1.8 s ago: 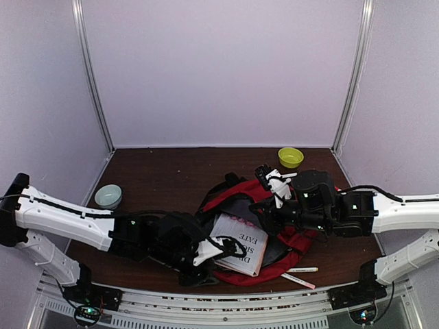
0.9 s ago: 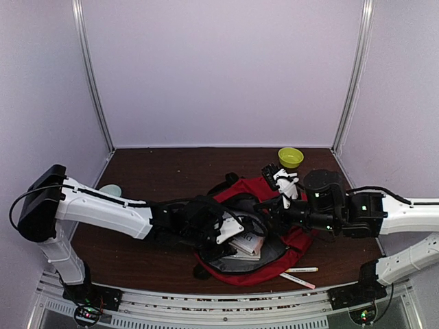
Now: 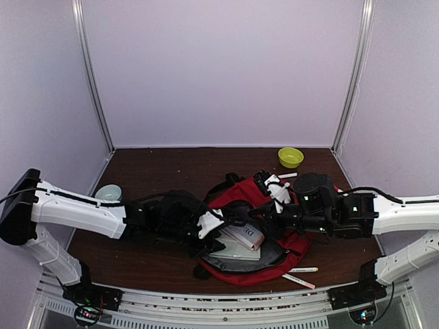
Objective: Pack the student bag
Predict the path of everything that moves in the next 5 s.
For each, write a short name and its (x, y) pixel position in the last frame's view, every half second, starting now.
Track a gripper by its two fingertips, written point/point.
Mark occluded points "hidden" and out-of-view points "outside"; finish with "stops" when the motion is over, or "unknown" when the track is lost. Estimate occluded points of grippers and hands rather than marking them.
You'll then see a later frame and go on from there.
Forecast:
left gripper: (226, 247)/(221, 239) (230, 251)/(225, 243) (235, 249)/(231, 242) (230, 243)/(228, 236) (220, 243)/(218, 236) (210, 251)/(208, 245) (221, 246)/(216, 241) (211, 235)/(209, 231) (209, 225)/(208, 221) stops
right gripper: (248, 212)/(251, 216) (249, 216)/(252, 220) (250, 221)/(252, 224) (246, 226)/(248, 229) (240, 232)/(242, 236) (238, 238)/(240, 242) (244, 237)/(247, 242) (249, 232)/(257, 242) (270, 222)/(284, 239) (280, 237)/(291, 250) (288, 250)/(296, 260)

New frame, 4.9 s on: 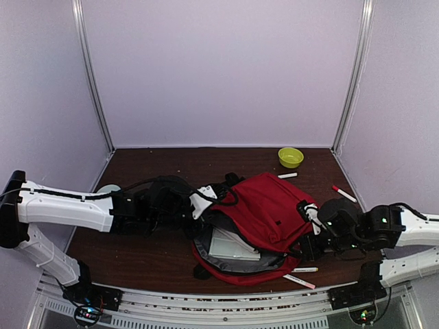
red backpack: (254, 229) (254, 229) (254, 229) (254, 229) (251, 234) (247, 240) (248, 240) (248, 239) (249, 240) stops
white 'Designer Fate' book: (250, 225) (250, 225) (250, 225) hidden hidden (241, 239) hidden hidden hidden hidden hidden
pale grey notebook: (237, 239) (237, 239) (237, 239) (237, 239) (231, 242) (224, 245) hidden hidden hidden hidden hidden
yellow-capped marker: (299, 270) (299, 270) (299, 270) (299, 270) (299, 274) (299, 279) stops
left gripper: (209, 223)/(208, 219) (210, 223)/(208, 220) (210, 223)/(209, 220) (210, 224)/(209, 221) (209, 224)/(208, 221) (208, 225)/(207, 221) (214, 239)/(208, 234) (224, 256)/(214, 250) (242, 273)/(232, 267) (246, 275)/(238, 276) (240, 274)/(234, 277)
right gripper: (288, 249)/(296, 259) (287, 256)/(292, 262) (286, 256)/(289, 261) (284, 261)/(287, 265) (272, 270)/(275, 273) (257, 279)/(260, 281) (255, 272)/(258, 275) (254, 266)/(256, 269) (252, 264)/(255, 266) (256, 262)/(259, 265) (257, 266)/(266, 273)

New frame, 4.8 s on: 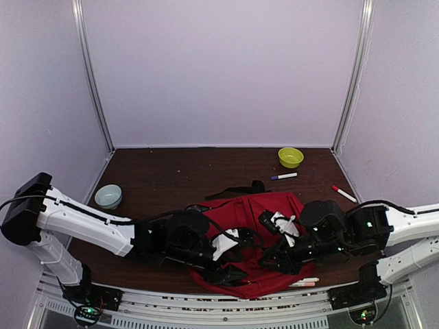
left gripper: (248, 276)/(241, 281) (231, 273)/(224, 271) (223, 267)/(217, 265) (222, 266)/(216, 264) (229, 269)/(223, 264) (237, 271)/(230, 269) (243, 273)/(235, 274) (249, 275)/(241, 280) (249, 278)/(241, 281) (246, 282)/(239, 281) (242, 286)/(237, 281)
right gripper: (258, 261)/(261, 265) (255, 272)/(270, 282) (254, 262)/(272, 279) (257, 257)/(271, 278) (259, 241)/(264, 248) (259, 236)/(262, 240) (258, 237)/(262, 241) (257, 238)/(261, 242) (258, 238)/(262, 241) stops

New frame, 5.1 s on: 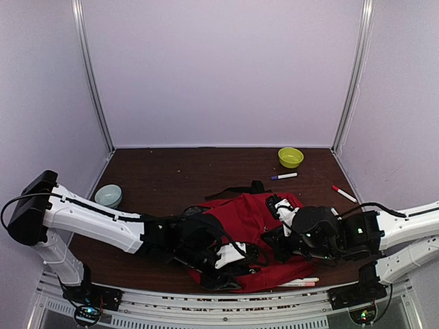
red backpack: (250, 241) (248, 238) (245, 235) (242, 233) (241, 235) stops
left gripper: (241, 287)/(237, 281) (244, 278)/(240, 273) (237, 262)/(233, 258) (223, 262)/(219, 258) (213, 275)/(210, 270) (199, 267)/(195, 263) (215, 254)/(207, 247) (224, 265)/(220, 257) (228, 269)/(226, 262) stops
right gripper: (261, 236)/(264, 239) (263, 227)/(266, 230) (259, 222)/(262, 225) (250, 228)/(253, 232) (250, 242)/(253, 245) (250, 246)/(252, 249) stops

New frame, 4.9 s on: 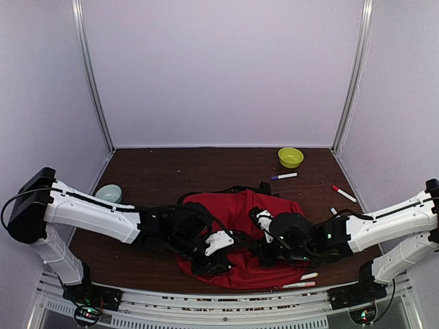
left gripper: (230, 269)/(229, 264) (230, 267)/(228, 262) (230, 265)/(226, 260) (230, 265)/(226, 260) (231, 269)/(229, 263) (231, 269)/(230, 264) (226, 264)/(225, 261) (220, 259)/(218, 257) (218, 261)/(215, 258) (217, 262)/(215, 260) (209, 255)/(207, 253)
right gripper: (248, 245)/(251, 249) (248, 245)/(251, 249) (248, 245)/(251, 249) (249, 246)/(252, 249) (250, 246)/(253, 249) (251, 247)/(254, 250) (246, 254)/(256, 261) (240, 263)/(259, 275) (236, 259)/(259, 278) (239, 259)/(263, 282) (247, 257)/(272, 281)

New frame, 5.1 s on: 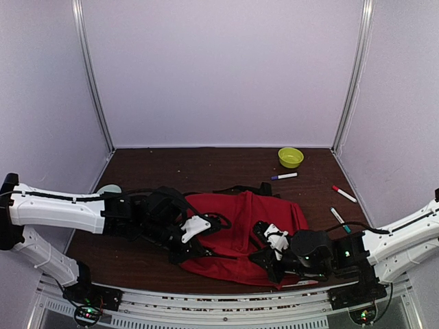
red backpack: (241, 236) (241, 236) (240, 237) (241, 238) (243, 236) (246, 236) (247, 236) (248, 236) (252, 236) stops
pink-capped marker: (298, 284) (298, 284) (298, 284) (298, 284) (305, 282) (315, 280) (315, 280) (316, 280) hidden hidden hidden
left gripper: (207, 254)/(206, 252) (206, 253)/(204, 250) (212, 255)/(211, 252) (212, 256)/(211, 254) (210, 256)/(208, 253) (202, 252)/(201, 249) (202, 254)/(201, 251) (209, 254)/(207, 251) (217, 255)/(215, 253) (219, 256)/(218, 254) (220, 257)/(219, 254)
right gripper: (248, 256)/(273, 281) (247, 261)/(273, 281) (237, 259)/(261, 276) (223, 263)/(249, 286) (233, 260)/(260, 285) (246, 261)/(274, 285) (241, 265)/(269, 284) (232, 269)/(258, 286) (228, 273)/(256, 291) (225, 267)/(255, 291) (226, 261)/(255, 291)

